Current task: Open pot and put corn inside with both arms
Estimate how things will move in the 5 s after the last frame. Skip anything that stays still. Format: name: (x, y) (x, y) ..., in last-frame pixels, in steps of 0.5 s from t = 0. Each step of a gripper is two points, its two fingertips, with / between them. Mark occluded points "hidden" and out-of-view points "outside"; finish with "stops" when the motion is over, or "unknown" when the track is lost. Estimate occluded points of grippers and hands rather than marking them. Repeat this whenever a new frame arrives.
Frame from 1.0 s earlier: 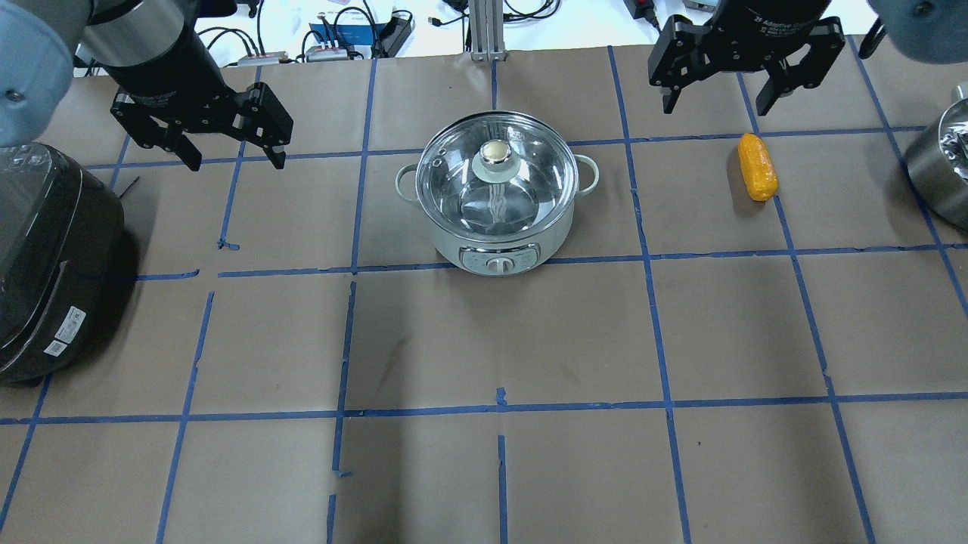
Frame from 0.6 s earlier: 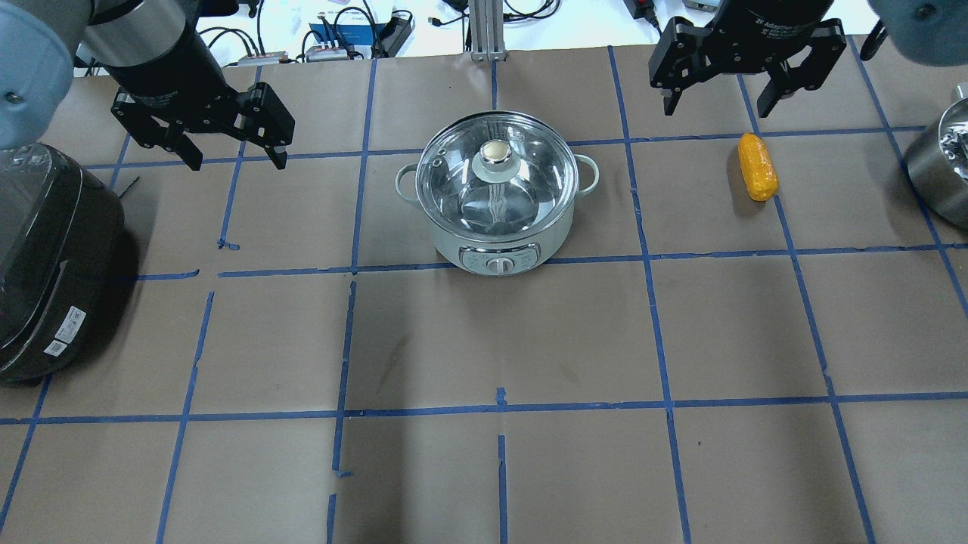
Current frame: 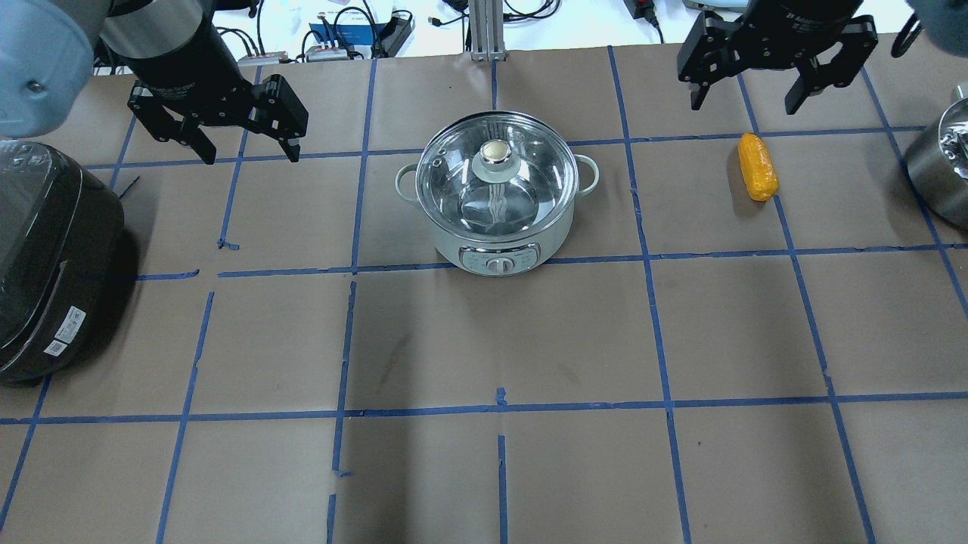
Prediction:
glass pot lid: (496, 174) (496, 174) (496, 174) (496, 174) (496, 174) (496, 174) (496, 172) (438, 144) (330, 120) (274, 139) (285, 169)
yellow corn cob: (758, 166) (758, 166) (758, 166) (758, 166) (759, 164) (766, 153) (770, 140) (684, 130) (551, 144) (489, 172) (490, 188)
robot's left gripper: (220, 159)/(297, 157) (305, 154)/(381, 153) (427, 154)/(496, 150) (461, 147)/(524, 142) (468, 151)/(528, 146) (469, 159)/(527, 154) (481, 160)/(513, 158) (444, 125)/(480, 123) (301, 92)/(337, 89) (244, 122)/(275, 119) (267, 157)/(295, 154)
robot's right gripper: (698, 102)/(785, 107) (754, 86)/(830, 92) (741, 116)/(799, 113) (741, 144)/(793, 139) (735, 171)/(783, 166) (747, 170)/(771, 168) (756, 142)/(778, 140) (676, 127)/(701, 125) (531, 145)/(556, 145) (474, 179)/(497, 177) (477, 197)/(499, 195)

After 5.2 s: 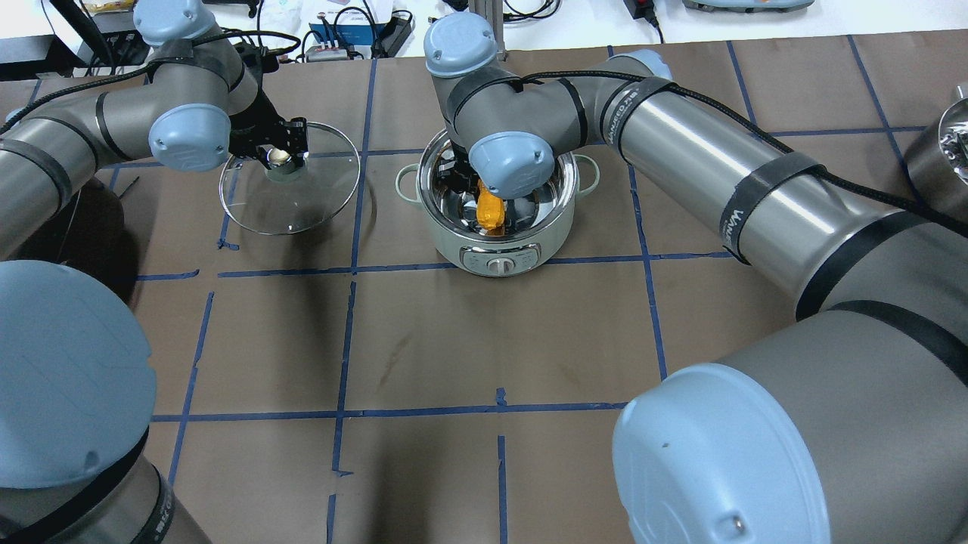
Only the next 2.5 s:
robot's left gripper: (272, 164)/(299, 161) (275, 173)/(302, 170) (269, 173)/(296, 170) (250, 168)/(300, 162) (213, 156)/(275, 150) (223, 159)/(294, 159)
robot's right gripper: (480, 200)/(502, 197) (486, 204)/(508, 202) (481, 203)/(513, 200) (474, 148)/(535, 144) (546, 126)/(623, 124) (612, 173)/(694, 175)

